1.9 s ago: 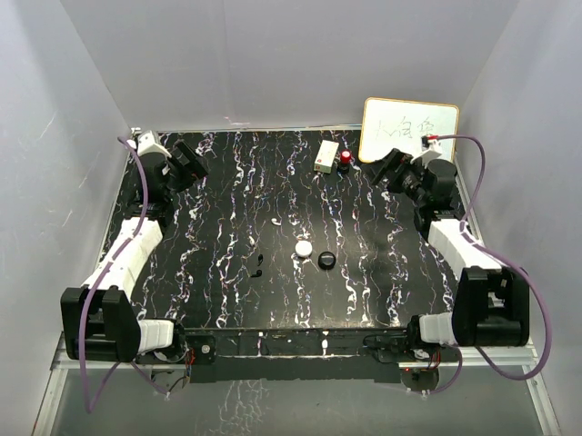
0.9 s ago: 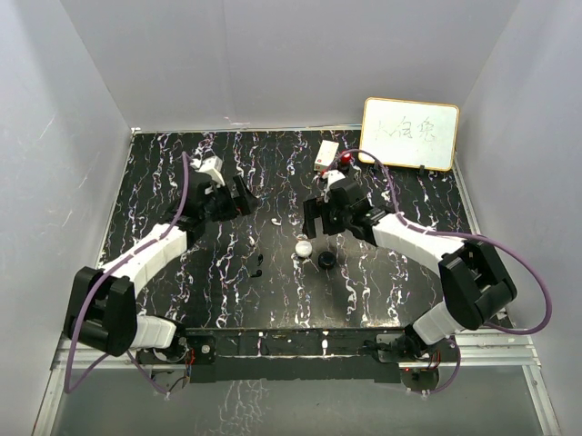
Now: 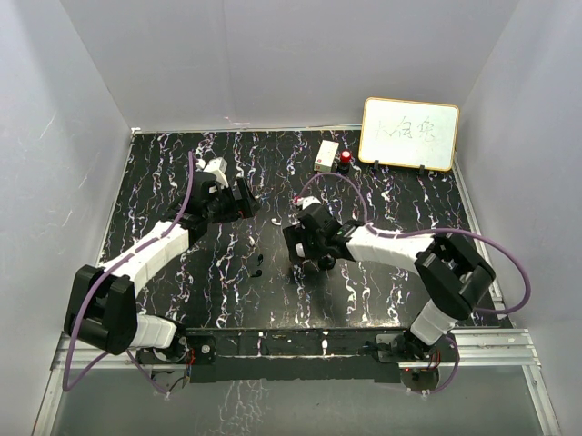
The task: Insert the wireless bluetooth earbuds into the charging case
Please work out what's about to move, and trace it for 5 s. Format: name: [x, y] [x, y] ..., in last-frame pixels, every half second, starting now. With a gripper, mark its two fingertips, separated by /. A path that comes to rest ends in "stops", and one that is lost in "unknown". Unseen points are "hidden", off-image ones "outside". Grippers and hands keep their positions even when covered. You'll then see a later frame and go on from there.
robot's left gripper: [236, 212]/[261, 206] [233, 214]/[259, 209] [232, 214]/[258, 209] [254, 218]/[279, 220] [279, 238]/[305, 246] [283, 243]/[310, 250] [284, 247]/[309, 254] [290, 247]/[309, 253] [292, 245]/[305, 250] [311, 223]/[323, 232] [315, 230]/[325, 242]
robot's right gripper: [291, 258]/[318, 250] [289, 261]/[316, 254] [281, 265]/[308, 257] [314, 212]/[343, 213] [337, 199]/[366, 203] [339, 202]/[368, 206] [340, 204]/[368, 209] [341, 206]/[369, 211] [338, 212]/[364, 216] [332, 212]/[349, 218] [334, 211]/[344, 215]

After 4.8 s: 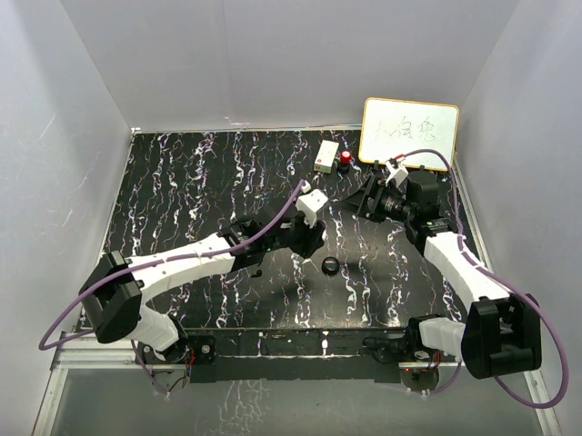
white round charging case: hidden hidden hidden hidden hidden [334, 221] [329, 215] [329, 211] stops
robot's left gripper: [312, 232]/[323, 242] [322, 230]/[331, 242] [328, 224]/[336, 237] [330, 225]/[338, 238] [327, 219]/[341, 240] [278, 192]/[306, 211] [279, 208]/[309, 216] [285, 205]/[314, 211] [292, 203]/[320, 209] [296, 203]/[324, 210] [297, 208]/[324, 214]
robot's right gripper: [335, 205]/[347, 210] [333, 214]/[341, 218] [334, 225]/[340, 229] [335, 225]/[339, 227] [336, 226]/[338, 227] [337, 219]/[340, 221] [334, 212]/[335, 215] [335, 207]/[335, 210] stops

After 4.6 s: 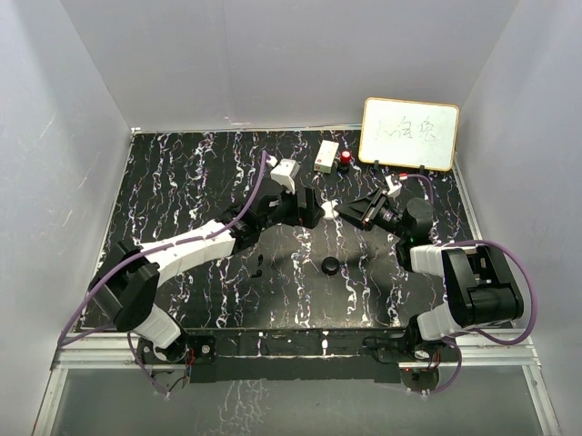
robot's left gripper: [297, 205]/[324, 212] [296, 210]/[324, 216] [284, 210]/[313, 213] [289, 204]/[317, 208] [293, 208]/[321, 211] [282, 192]/[311, 194] [294, 204]/[322, 207] [296, 208]/[323, 211] [299, 211]/[326, 214] [283, 214]/[312, 215] [248, 222]/[279, 221]

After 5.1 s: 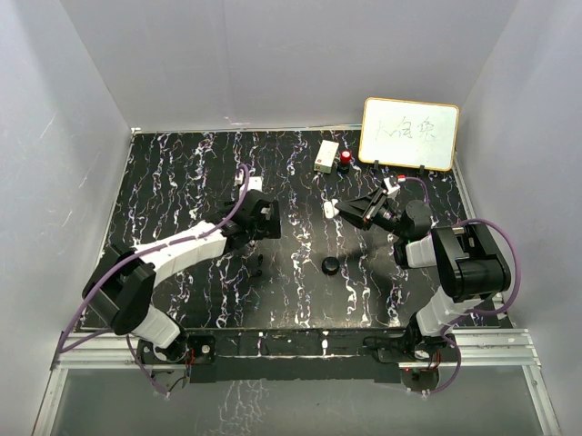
robot's left gripper: [243, 228]/[274, 227] [239, 238]/[267, 237] [243, 244]/[266, 243] [244, 245]/[260, 245] [245, 243]/[258, 244] [247, 242]/[255, 243] [249, 242]/[254, 242] [250, 242]/[254, 242] [273, 209]/[277, 209] [291, 204]/[295, 204] [303, 202]/[307, 202]

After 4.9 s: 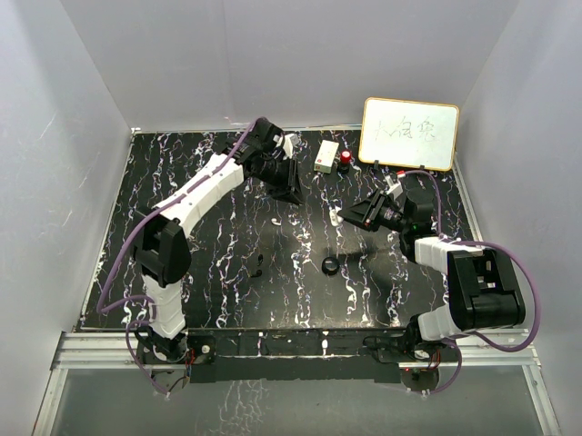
white round charging case: [336, 216] [335, 208] [334, 202] [334, 200] stops
white earbud: hidden [314, 209] [319, 206] [321, 201] [323, 197] stops
robot's left gripper: [300, 203]/[304, 203] [313, 205]/[316, 203] [317, 205]/[320, 203] [319, 195]/[322, 193] [319, 195]/[322, 193] [319, 194]/[322, 191] [319, 194]/[322, 192] [321, 193]/[323, 190] [324, 196]/[326, 193] stops
robot's right gripper: [339, 212]/[340, 214] [338, 202]/[340, 204] [338, 198]/[339, 200] [337, 196]/[338, 198] stops

